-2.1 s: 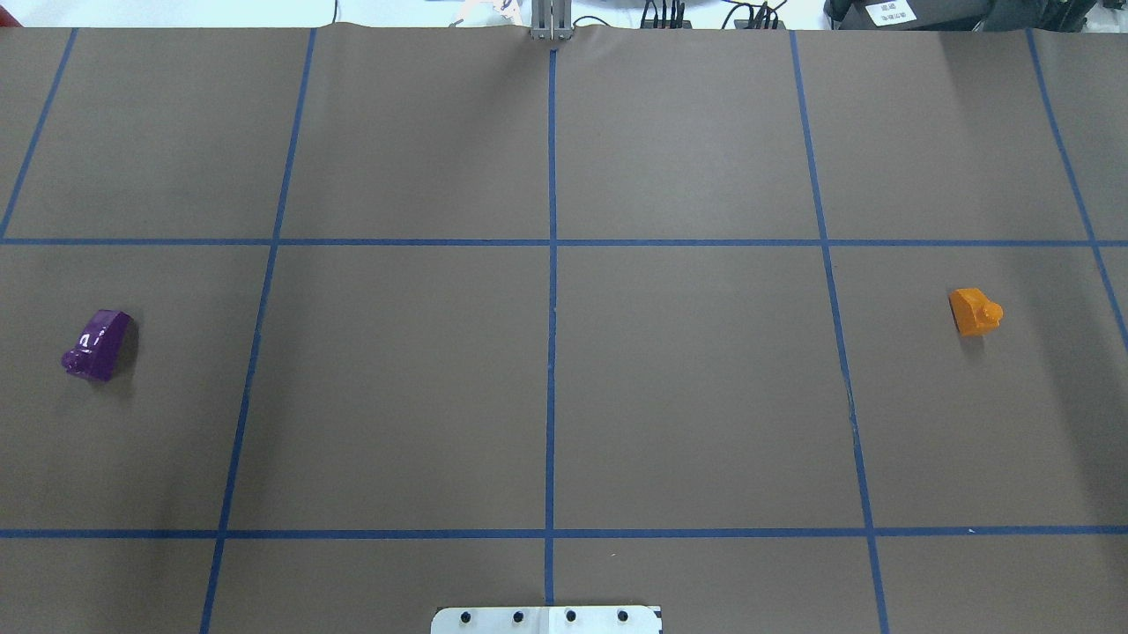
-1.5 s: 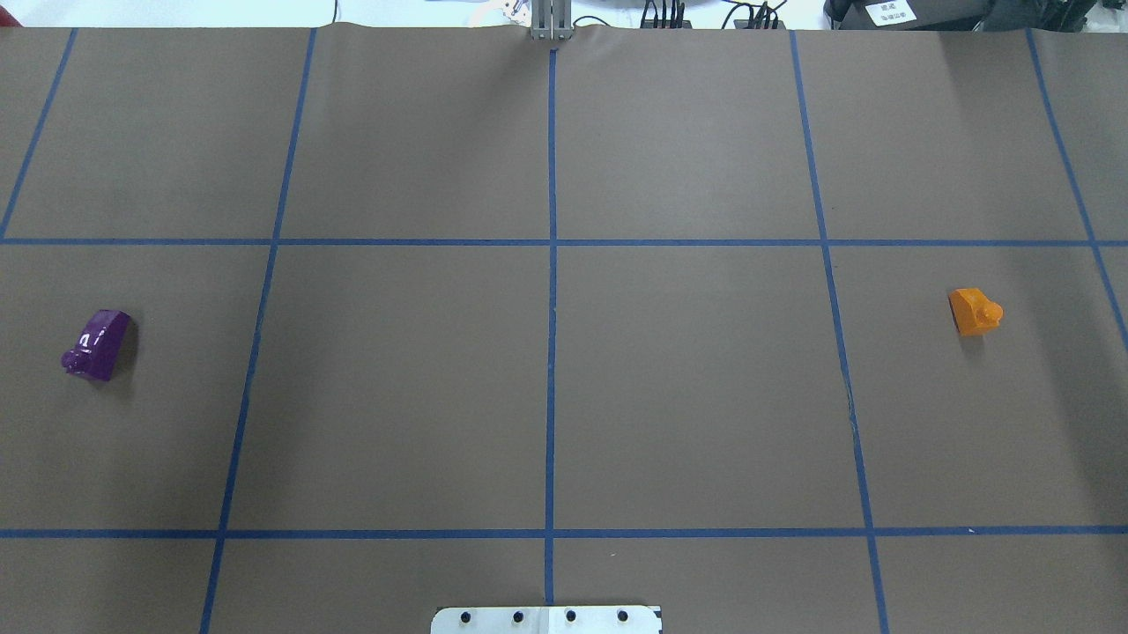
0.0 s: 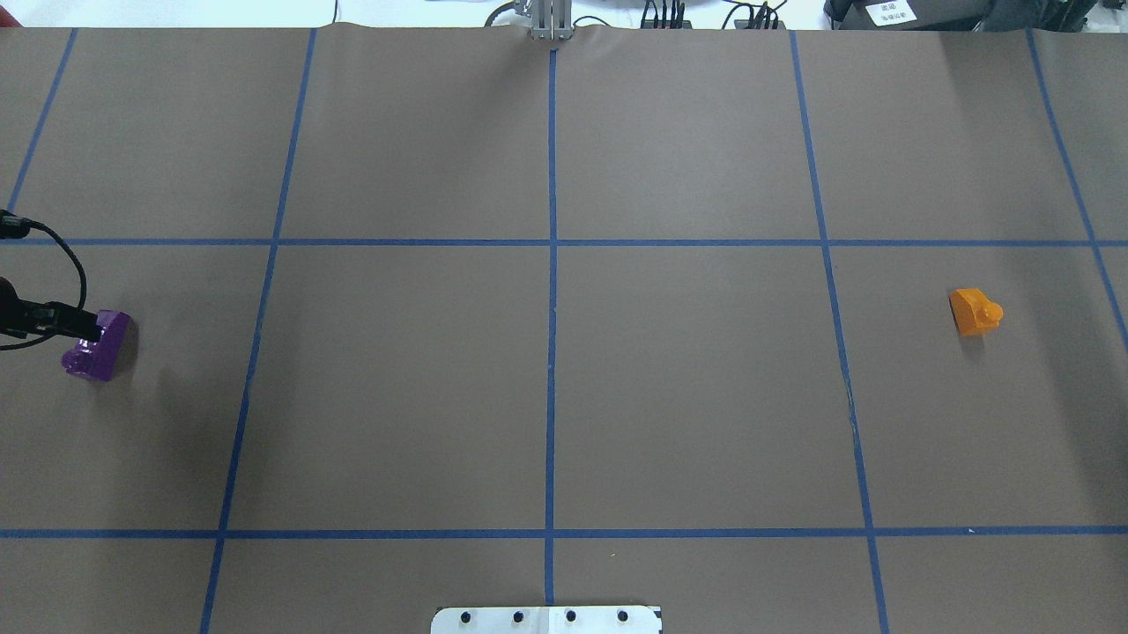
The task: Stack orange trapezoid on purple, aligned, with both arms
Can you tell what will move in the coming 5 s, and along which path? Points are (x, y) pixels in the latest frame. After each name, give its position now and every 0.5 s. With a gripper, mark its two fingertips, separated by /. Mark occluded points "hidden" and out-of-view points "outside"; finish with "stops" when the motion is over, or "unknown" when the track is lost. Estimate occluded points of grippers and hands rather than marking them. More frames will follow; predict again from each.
purple trapezoid block: (99, 345) (99, 345) (106, 341) (128, 323) (362, 241) (506, 241) (546, 261) (552, 283) stops
robot's left gripper: (27, 329)/(95, 333) (61, 347)/(116, 351) (89, 355)/(114, 357) (151, 307)/(173, 313) (350, 239)/(373, 250) (501, 238)/(522, 251) (531, 268)/(550, 281) (536, 287)/(555, 301) (527, 257)/(578, 290) (485, 194)/(545, 224) (417, 187)/(483, 218)
robot's right gripper: outside outside outside outside outside outside outside outside outside outside (1007, 280)/(1068, 284)

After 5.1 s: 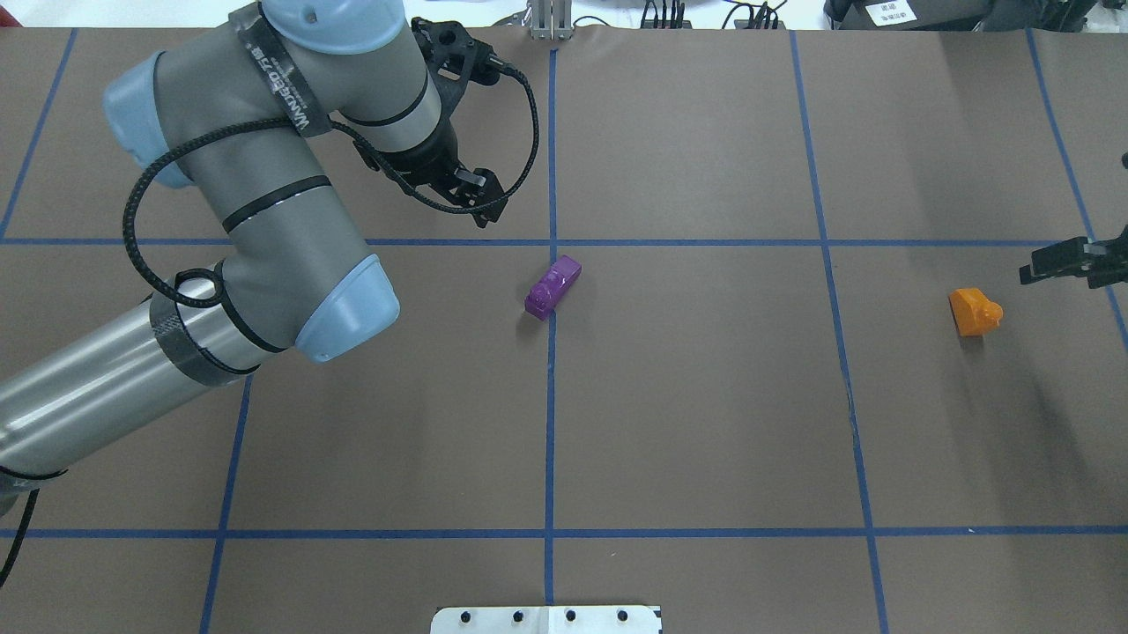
orange trapezoid block: (975, 312) (975, 312) (975, 312) (973, 309) (967, 299) (881, 279) (739, 254) (597, 228) (549, 252) (545, 274) (544, 278)
robot's left gripper: (413, 188)/(479, 218) (407, 189)/(473, 218) (398, 193)/(464, 223) (396, 194)/(462, 224) (392, 197)/(458, 227) (374, 206)/(440, 236) (327, 196)/(392, 227) (200, 174)/(262, 209) (109, 166)/(170, 205) stops
robot's right gripper: (989, 288)/(1049, 291) (946, 308)/(1005, 307) (933, 314)/(990, 312) (933, 320)/(982, 318) (938, 319)/(959, 318) (905, 260)/(927, 262) (759, 199)/(784, 206) (582, 214)/(604, 229) (523, 258)/(542, 274) (528, 273)/(546, 289) (527, 273)/(544, 289)

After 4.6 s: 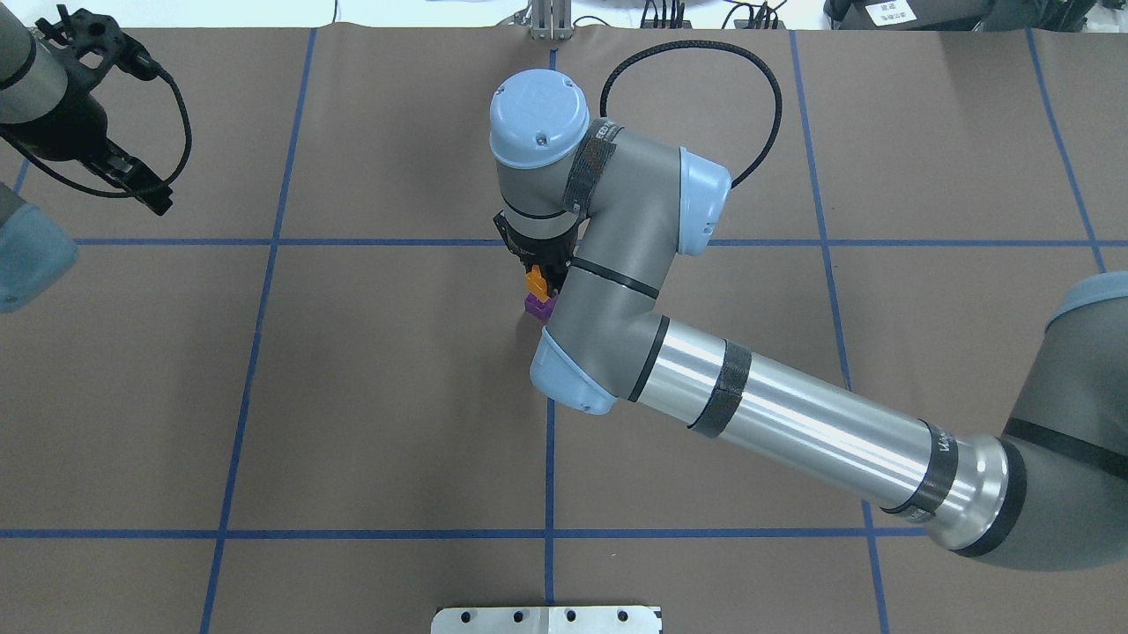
robot's left gripper: (103, 169)/(163, 207) (103, 170)/(163, 209) (103, 171)/(163, 209) (103, 172)/(163, 210) (103, 173)/(163, 211) (105, 174)/(164, 212) (106, 172)/(165, 210) (58, 154)/(117, 196) outside outside outside
robot's right gripper: (529, 273)/(546, 289) (526, 273)/(543, 289) (524, 272)/(541, 287) (525, 280)/(542, 295) (525, 282)/(542, 297) (516, 277)/(540, 298) (497, 228)/(549, 273) (591, 192)/(664, 228) (875, 173)/(959, 179) (1125, 202)/outside outside

